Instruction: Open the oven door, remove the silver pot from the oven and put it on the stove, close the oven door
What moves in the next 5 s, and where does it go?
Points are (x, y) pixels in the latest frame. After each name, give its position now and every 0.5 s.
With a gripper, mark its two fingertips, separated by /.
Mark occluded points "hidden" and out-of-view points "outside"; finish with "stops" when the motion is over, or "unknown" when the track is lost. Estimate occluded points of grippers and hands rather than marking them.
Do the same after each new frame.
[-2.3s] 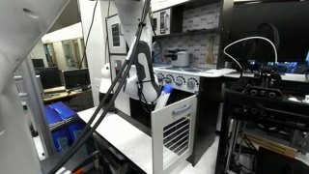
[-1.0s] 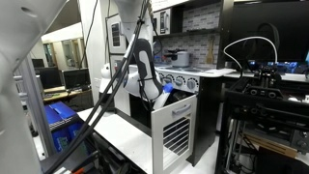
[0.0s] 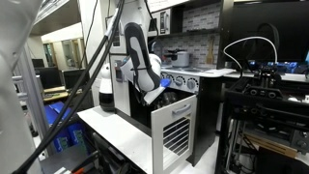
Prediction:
silver pot: (171, 101) (164, 104) (156, 108) (147, 111) (142, 107) (146, 95) (155, 78) (165, 66) (173, 61) (182, 60) (190, 64)
gripper: (160, 106)/(160, 106) (154, 110)/(154, 110) (147, 112)/(146, 113) (138, 114)/(137, 114) (133, 109)/(132, 109) (136, 95)/(136, 96) (146, 76)/(145, 76) (154, 66)/(153, 66) (164, 61)/(163, 61) (172, 59)/(171, 59) (180, 64)/(179, 64)

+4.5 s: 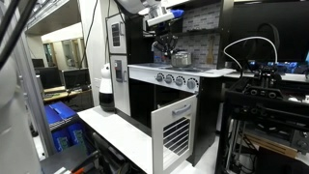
silver pot: (181, 59) (189, 64) stops
gripper: (171, 59)/(171, 59) (179, 63)/(179, 63) (183, 63)/(179, 64) (187, 57)/(175, 61) (181, 41)/(166, 47) (163, 34)/(149, 42) (152, 39)/(135, 48) (156, 57)/(137, 71) (172, 72)/(153, 87) (198, 91)/(175, 102) (211, 113)/(188, 117)

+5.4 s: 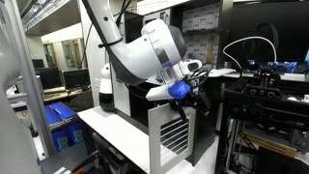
gray oven door with window: (173, 134) (169, 129) (169, 123) (171, 120) (171, 119) (171, 119) (171, 119) (173, 118) (176, 116) stops
gripper: (205, 120)/(185, 119) (195, 114)/(177, 112) (183, 102)/(166, 102) (174, 88)/(159, 91) (165, 89)/(150, 93) (159, 94)/(144, 98) (160, 104)/(145, 108) (168, 104)/(154, 108) (166, 104)/(152, 108) (153, 99)/(139, 104) (150, 88)/(135, 92)

